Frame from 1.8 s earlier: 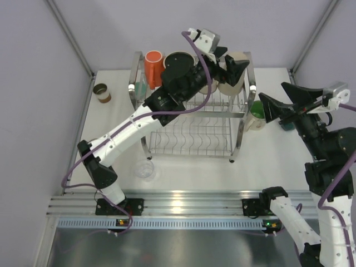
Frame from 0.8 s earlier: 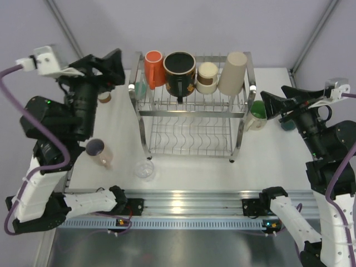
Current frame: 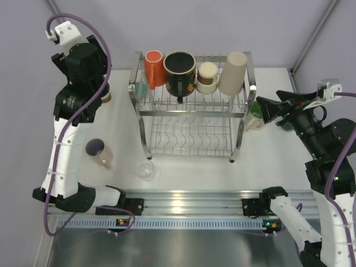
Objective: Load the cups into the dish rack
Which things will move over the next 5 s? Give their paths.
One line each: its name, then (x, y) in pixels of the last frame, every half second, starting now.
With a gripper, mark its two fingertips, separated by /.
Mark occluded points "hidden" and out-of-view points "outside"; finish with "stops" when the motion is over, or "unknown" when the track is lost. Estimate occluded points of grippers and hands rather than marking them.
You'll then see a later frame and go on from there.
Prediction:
iridescent pink mug: (100, 152) (100, 152) (100, 152) (100, 152) (100, 151) (99, 140) (89, 110) (86, 70) (89, 41) (97, 42) (104, 51)
robot's left gripper: (76, 65)/(96, 54) (63, 112)/(77, 98) (86, 144)/(95, 134) (96, 148)/(104, 138) (101, 146)/(104, 141) (99, 131)/(99, 131) (86, 103)/(86, 103) (82, 72)/(82, 72) (75, 45)/(75, 45) (71, 48)/(71, 48) (80, 63)/(80, 63)
robot's right gripper: (258, 96)/(277, 90) (254, 100)/(270, 95) (252, 107)/(267, 99) (253, 109)/(268, 101) (252, 109)/(269, 100) (250, 109)/(265, 100) (246, 109)/(260, 100) (236, 101)/(247, 91) (225, 77)/(227, 64) (175, 75)/(172, 61) (143, 89)/(144, 76)

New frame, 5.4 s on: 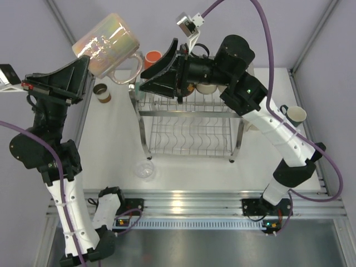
iridescent pink mug: (108, 48) (113, 41) (114, 39) (117, 44) (120, 49) (121, 50) (130, 46) (139, 43) (145, 49) (150, 49) (162, 64)
robot's left gripper: (85, 53)/(84, 53) (91, 42)/(91, 42) (90, 34)/(90, 34) (95, 47)/(95, 47) (98, 50)/(98, 50) (100, 50)/(100, 50) (111, 46)/(111, 46) (120, 46)/(120, 46) (126, 52)/(124, 51) (126, 52)/(120, 52) (96, 31)/(99, 28)
robot's right gripper: (138, 88)/(140, 77) (131, 82)/(135, 73) (133, 80)/(138, 72) (134, 71)/(137, 64) (130, 70)/(133, 65) (125, 71)/(127, 68) (124, 73)/(125, 71) (133, 74)/(133, 72) (138, 77)/(139, 76) (142, 76)/(143, 75) (157, 93)/(157, 91)

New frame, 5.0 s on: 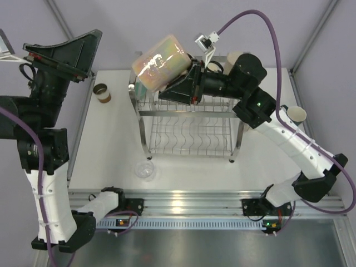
iridescent pink mug: (163, 65) (164, 104) (160, 142) (160, 168) (165, 176) (172, 174) (173, 174) (174, 174) (174, 174) (177, 168) (175, 161)
small clear glass: (145, 170) (145, 170) (145, 170) (145, 170) (140, 167) (137, 165) stops
robot's left gripper: (94, 32)/(98, 28) (104, 53)/(116, 39) (90, 69)/(103, 53) (89, 84)/(100, 67) (94, 96)/(104, 81) (92, 111)/(103, 96) (100, 111)/(110, 97) (104, 109)/(114, 96) (104, 108)/(115, 96) (109, 101)/(119, 94) (122, 103)/(130, 102)
robot's right gripper: (158, 95)/(158, 93) (175, 132)/(175, 128) (170, 161)/(171, 157) (169, 177)/(171, 173) (163, 166)/(164, 166) (165, 167)/(165, 167) (164, 179)/(170, 170) (167, 186)/(173, 177) (171, 182)/(173, 180) (174, 174)/(176, 172) (175, 168)/(176, 166)

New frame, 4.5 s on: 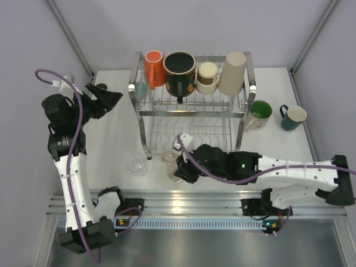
iridescent pink mug: (177, 168) (175, 161) (174, 155) (178, 132) (179, 99) (180, 78) (181, 74) (180, 76) (173, 91) (166, 105) (164, 115)
robot's left gripper: (111, 101)/(121, 94) (124, 105)/(131, 105) (131, 118)/(137, 119) (127, 113)/(135, 116) (120, 82)/(125, 89) (155, 62)/(155, 66) (157, 57)/(156, 69) (152, 64)/(156, 83) (156, 82)/(157, 91) (158, 94)/(159, 98) (159, 99)/(159, 101)
robot's right gripper: (175, 173)/(176, 170) (174, 167)/(175, 165) (172, 160)/(173, 158) (177, 140)/(178, 138) (176, 110)/(178, 108) (183, 56)/(185, 54) (176, 59)/(177, 56) (177, 96)/(178, 93) (171, 112)/(171, 109) (165, 118)/(165, 115) (168, 123)/(168, 116)

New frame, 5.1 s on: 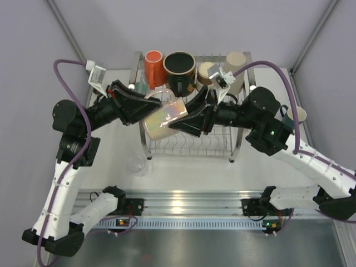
iridescent pink mug: (165, 116) (166, 117) (168, 123) (167, 134) (167, 145) (167, 153) (167, 158) (167, 159) (168, 157) (169, 155) (170, 154)
robot's left gripper: (159, 100)/(160, 102) (160, 101)/(160, 103) (160, 107)/(161, 108) (161, 113)/(161, 114) (161, 128)/(162, 129) (163, 142)/(163, 142) stops
robot's right gripper: (169, 124)/(169, 116) (171, 129)/(171, 121) (178, 140)/(178, 129) (191, 148)/(192, 137) (198, 141)/(200, 129) (184, 141)/(187, 132) (187, 161)/(196, 138) (170, 179)/(177, 150) (163, 188)/(165, 164) (164, 176)/(167, 155) (163, 170)/(168, 150)

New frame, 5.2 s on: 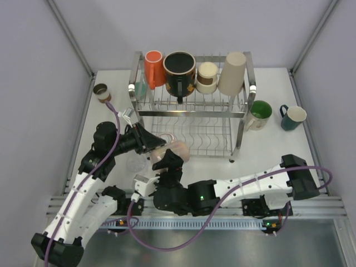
iridescent pink mug: (170, 153) (170, 153) (170, 151) (170, 150) (170, 150) (170, 150) (170, 149) (169, 148) (170, 147) (172, 144) (176, 137)
robot's left gripper: (164, 143)/(166, 142) (164, 143)/(166, 142) (165, 142)/(166, 140) (164, 140)/(165, 138) (164, 141)/(165, 138) (165, 142)/(166, 139) (164, 141)/(165, 138) (163, 139)/(164, 136) (164, 139)/(166, 137) (166, 134)/(167, 129) (165, 130)/(167, 122)
robot's right gripper: (163, 167)/(167, 150) (164, 166)/(168, 151) (169, 163)/(176, 145) (168, 158)/(173, 145) (169, 159)/(174, 145) (169, 160)/(175, 145) (168, 160)/(174, 144) (167, 157)/(172, 143) (167, 158)/(173, 144) (167, 154)/(178, 139) (172, 145)/(184, 132)

